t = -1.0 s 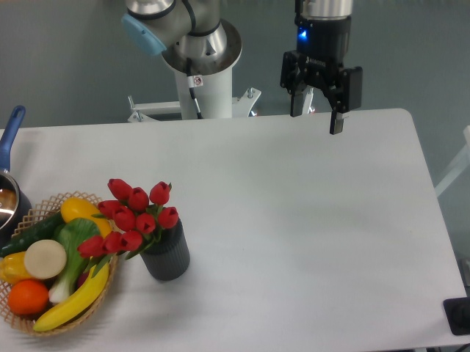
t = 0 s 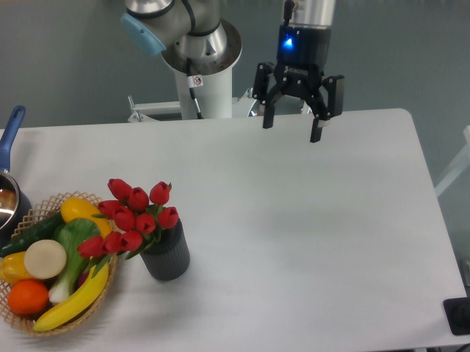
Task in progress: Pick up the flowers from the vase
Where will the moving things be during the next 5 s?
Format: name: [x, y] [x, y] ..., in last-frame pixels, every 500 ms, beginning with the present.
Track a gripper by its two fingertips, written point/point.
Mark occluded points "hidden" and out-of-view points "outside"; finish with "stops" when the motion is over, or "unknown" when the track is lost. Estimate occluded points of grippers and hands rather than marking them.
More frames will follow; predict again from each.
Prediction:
red tulip bouquet: [134, 223] [134, 223] [134, 223] [134, 223] [134, 223] [134, 223] [135, 224] [135, 228] [135, 231] [133, 232] [128, 228]
gripper: [313, 141]/[268, 128] [284, 155]/[239, 138] [241, 169]/[202, 148] [216, 185]/[179, 160] [200, 210]/[166, 182] [188, 227]/[155, 196] [173, 240]/[143, 206] [164, 242]/[138, 212] [158, 241]/[140, 220] [155, 237]/[137, 216] [153, 233]/[134, 211]

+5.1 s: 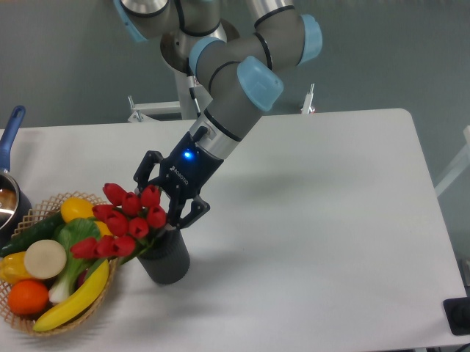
red tulip bouquet: [127, 227] [132, 226] [133, 226] [132, 227] [131, 228] [129, 220] [131, 201] [137, 175] [155, 158] [174, 142] [185, 133]
gripper: [157, 235]/[133, 207] [163, 237]/[132, 202] [164, 239]/[134, 204] [160, 241]/[136, 213] [153, 237]/[139, 220] [149, 230]/[137, 217] [150, 216]/[137, 202] [155, 196]/[140, 181] [156, 177]/[140, 161] [190, 160]/[171, 144] [208, 153]/[188, 137]

